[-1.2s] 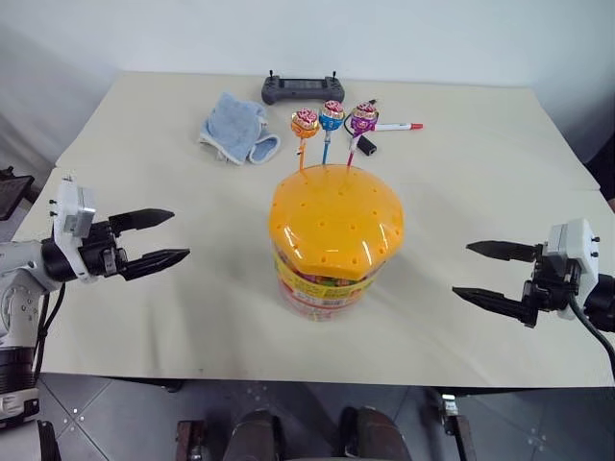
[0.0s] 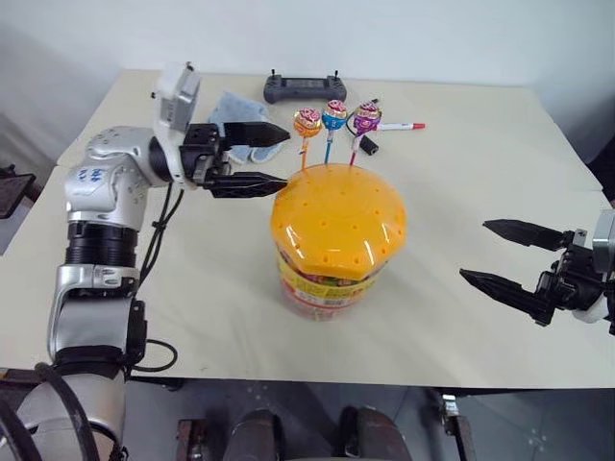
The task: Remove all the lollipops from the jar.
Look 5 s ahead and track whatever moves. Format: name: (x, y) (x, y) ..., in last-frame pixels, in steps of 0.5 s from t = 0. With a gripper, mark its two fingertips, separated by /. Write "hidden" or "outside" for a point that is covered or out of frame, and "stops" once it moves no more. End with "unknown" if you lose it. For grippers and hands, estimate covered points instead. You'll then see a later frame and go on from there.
orange lollipop: (307, 135) (300, 98) (253, 106) (148, 197) (131, 230) (140, 222) hidden hidden hidden (138, 222) (143, 221)
blue lollipop: (332, 128) (329, 127) (327, 127) (329, 128) (327, 128) (327, 128) (328, 127) (330, 114) (252, 143) (158, 193) (79, 285)
purple lollipop: (364, 131) (361, 129) (358, 129) (360, 129) (358, 129) (358, 129) (360, 129) (360, 127) (355, 126) (351, 125) (357, 127)
left gripper: (290, 135)/(288, 182) (304, 109)/(304, 130) (262, 123)/(265, 127) (152, 205)/(153, 207) (151, 214)/(165, 225) (232, 146)/(253, 179) (321, 112)/(325, 159) (338, 116)/(339, 129) (260, 144)/(262, 148) (165, 190)/(167, 193) (87, 280)/(88, 284)
right gripper: (482, 224)/(459, 271) (488, 221)/(463, 268) (489, 213)/(465, 262) (479, 199)/(462, 253) (466, 198)/(451, 249) (476, 196)/(459, 248) (497, 196)/(473, 251) (511, 194)/(483, 249) (504, 184)/(483, 243) (489, 174)/(478, 235) (462, 169)/(456, 224)

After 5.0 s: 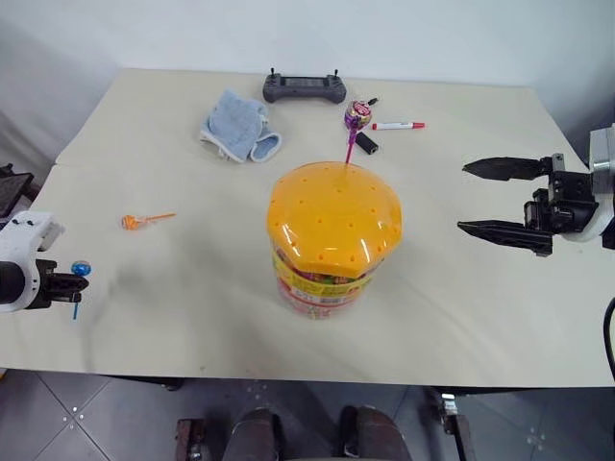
blue lollipop: (79, 285) (69, 291) (62, 296) hidden hidden (62, 296) stops
purple lollipop: (357, 127) (355, 127) (351, 126) (348, 126) (354, 125) (363, 98) (312, 57) (194, 169) (148, 266) (142, 276) (138, 276)
left gripper: (87, 280)/(88, 284) (81, 257)/(100, 265) (132, 175)/(167, 200) (253, 116)/(270, 156) (321, 119)/(330, 153) (368, 104)/(371, 125) (318, 76)/(320, 81) (199, 181)/(201, 184) (148, 269)/(150, 272) (128, 261)/(152, 276) (184, 229)/(202, 262)
right gripper: (462, 169)/(456, 224) (460, 166)/(455, 221) (468, 151)/(459, 210) (487, 138)/(469, 201) (498, 158)/(474, 219) (510, 165)/(482, 226) (508, 153)/(484, 216) (480, 145)/(465, 205) (459, 144)/(451, 203) (454, 146)/(448, 204) (460, 187)/(453, 236)

